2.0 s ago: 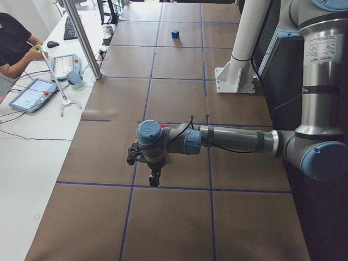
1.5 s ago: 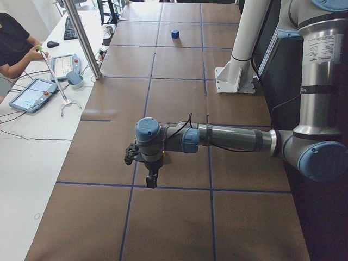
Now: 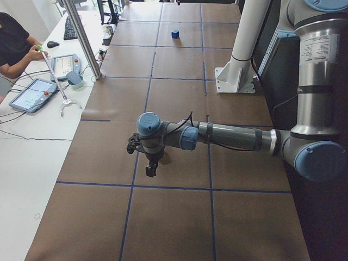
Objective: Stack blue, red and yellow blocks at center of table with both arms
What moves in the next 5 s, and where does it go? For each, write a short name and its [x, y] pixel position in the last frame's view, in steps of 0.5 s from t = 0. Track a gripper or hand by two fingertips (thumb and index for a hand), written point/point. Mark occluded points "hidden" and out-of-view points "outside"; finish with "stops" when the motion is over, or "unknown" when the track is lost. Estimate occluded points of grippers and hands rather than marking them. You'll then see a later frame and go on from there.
blue block: [175, 34] [175, 34] [175, 34] [175, 34] [175, 34] [175, 34] [175, 38] [176, 48] [177, 59] [177, 66] [177, 73]
robot's left gripper: [154, 175]/[161, 158] [156, 171]/[163, 154] [157, 170]/[164, 153] [157, 168]/[163, 151] [157, 168]/[163, 151] [158, 169]/[164, 152] [159, 170]/[165, 153] stops
robot's right gripper: [179, 6]/[177, 3] [176, 16]/[176, 12] [174, 26]/[175, 21] [173, 31]/[176, 26] [175, 36]/[178, 30] [175, 36]/[178, 31] [174, 36]/[176, 33] [171, 41]/[172, 39] [178, 62]/[179, 58] [179, 76]/[179, 72] [178, 79]/[178, 75]

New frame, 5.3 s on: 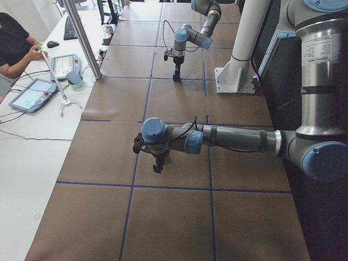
red block: hidden hidden hidden [163, 130] [163, 130] [163, 130] [163, 128] [165, 107] [168, 78] [172, 74] [175, 70]
hand on the right: [41, 45]/[43, 48] [41, 45]/[43, 48] [41, 45]/[43, 48] [36, 40]/[37, 43] [20, 26]/[19, 28] [4, 11]/[1, 13] [4, 11]/[1, 13] [4, 10]/[1, 11] [4, 9]/[1, 9] stops
robot's left gripper: [161, 168]/[167, 151] [160, 162]/[164, 144] [163, 149]/[167, 133] [163, 135]/[170, 123] [163, 136]/[170, 125] [162, 137]/[168, 126] [162, 135]/[167, 127] [159, 110]/[162, 104] [168, 82]/[170, 77] [174, 74]/[175, 69] [175, 74]/[176, 69]
robot's right gripper: [177, 79]/[178, 75] [175, 71]/[176, 65] [172, 48]/[174, 44] [172, 43]/[173, 38] [172, 41]/[174, 36] [172, 39]/[174, 34] [172, 39]/[174, 34] [173, 38]/[174, 33] [173, 33]/[174, 28] stops

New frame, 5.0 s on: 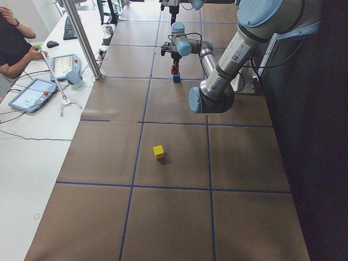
hand on the right: [4, 8]/[1, 8] [16, 20]/[15, 21] [28, 33]/[28, 34] [40, 45]/[42, 48] stops
robot's left gripper: [175, 74]/[176, 69] [177, 74]/[178, 69] [177, 75]/[178, 70] [178, 75]/[178, 71] [178, 76]/[178, 69] [177, 71]/[177, 63] [170, 73]/[172, 63] [162, 100]/[165, 90] [162, 136]/[165, 124] [162, 156]/[162, 142] [158, 158]/[156, 144]
robot's right gripper: [173, 31]/[174, 26] [173, 31]/[174, 26] [173, 31]/[174, 26] [173, 31]/[174, 26] [173, 31]/[174, 26] [173, 31]/[174, 26] [171, 27]/[173, 22] [170, 19]/[171, 14] stops

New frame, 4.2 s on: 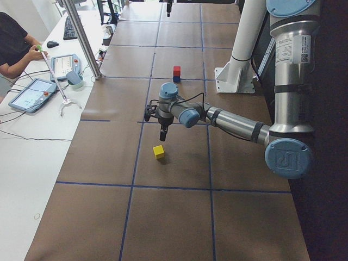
yellow block: [159, 152] [159, 152] [159, 152] [159, 152] [159, 152] [158, 149] [158, 147] [161, 124] [167, 92] [171, 70] [173, 68]
robot's left gripper: [163, 146]/[165, 132] [160, 157]/[159, 143] [157, 159]/[156, 145] [156, 157]/[154, 143] [157, 157]/[155, 143] [160, 158]/[158, 145] [160, 151]/[159, 143] [157, 117]/[157, 110] [166, 84]/[167, 78] [172, 70]/[173, 64] [173, 67]/[174, 62]

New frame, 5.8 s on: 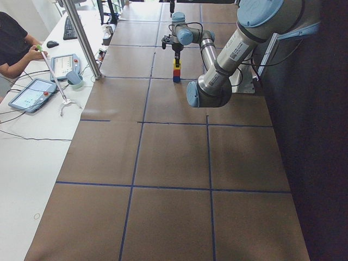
robot's left gripper: [177, 67]/[177, 63] [177, 68]/[177, 63] [176, 68]/[176, 63] [176, 68]/[176, 60] [175, 65]/[175, 56] [167, 82]/[171, 73] [157, 119]/[165, 108] [152, 163]/[161, 148] [161, 173]/[166, 155] [165, 179]/[169, 161] [163, 186]/[167, 168]
robot's right gripper: [172, 18]/[173, 15] [172, 18]/[173, 15] [172, 18]/[173, 15] [172, 18]/[173, 15] [173, 18]/[173, 15] [171, 14]/[172, 11] [172, 8]/[171, 4] [174, 3]/outside [176, 0]/outside [181, 1]/outside [181, 1]/outside

